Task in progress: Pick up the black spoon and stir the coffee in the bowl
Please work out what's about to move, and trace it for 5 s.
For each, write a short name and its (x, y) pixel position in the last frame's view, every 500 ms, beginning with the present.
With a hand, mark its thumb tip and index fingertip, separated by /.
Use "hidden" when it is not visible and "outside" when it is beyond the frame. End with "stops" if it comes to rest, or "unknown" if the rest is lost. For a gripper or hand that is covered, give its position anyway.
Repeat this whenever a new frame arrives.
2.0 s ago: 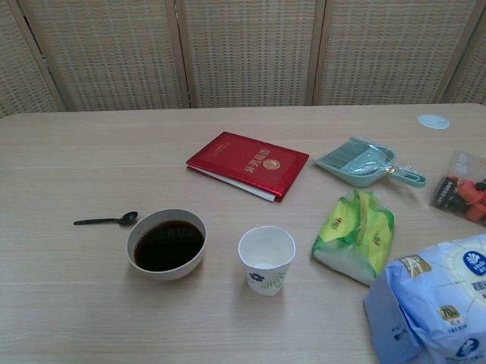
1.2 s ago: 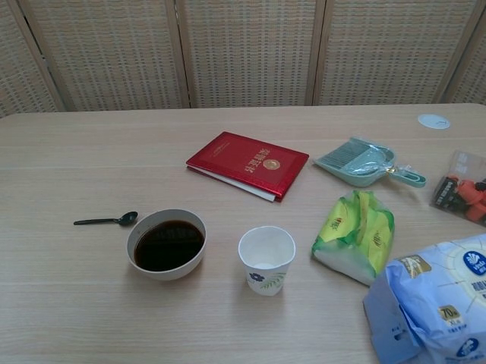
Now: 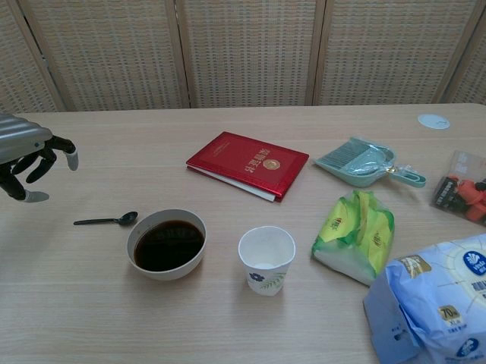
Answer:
black plastic spoon: (110, 220) (110, 220) (110, 220) (110, 220) (110, 220) (107, 222) (95, 220) (79, 202) (85, 173) (114, 182) (144, 212)
five-fingered robot hand: (49, 196)/(74, 169) (74, 217)/(87, 198) (81, 219)/(90, 210) (85, 223)/(93, 215) (83, 226)/(89, 219) (82, 227)/(85, 221) (71, 223)/(72, 217) (57, 199)/(54, 194) (64, 159)/(60, 154) (96, 157)/(92, 152) (133, 184)/(129, 178)

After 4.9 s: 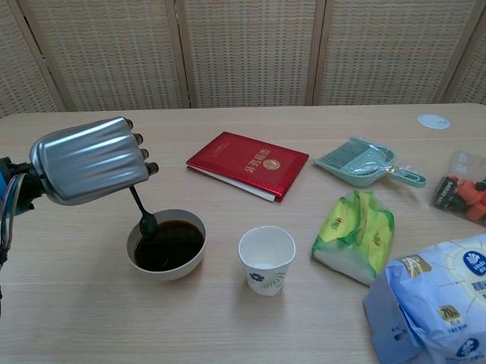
black plastic spoon: (141, 209) (159, 224) (180, 220) (173, 230) (185, 232) (176, 222) (156, 240) (173, 232) (160, 227) (164, 227) (166, 227)
five-fingered robot hand: (128, 180)/(124, 174) (153, 199)/(149, 194) (173, 197)/(169, 192) (168, 206)/(164, 200) (179, 207)/(175, 202) (168, 198)/(164, 193) (148, 215)/(144, 209) (164, 206)/(160, 201) (142, 202)/(145, 192) (105, 192)/(143, 159) (49, 179)/(96, 132)

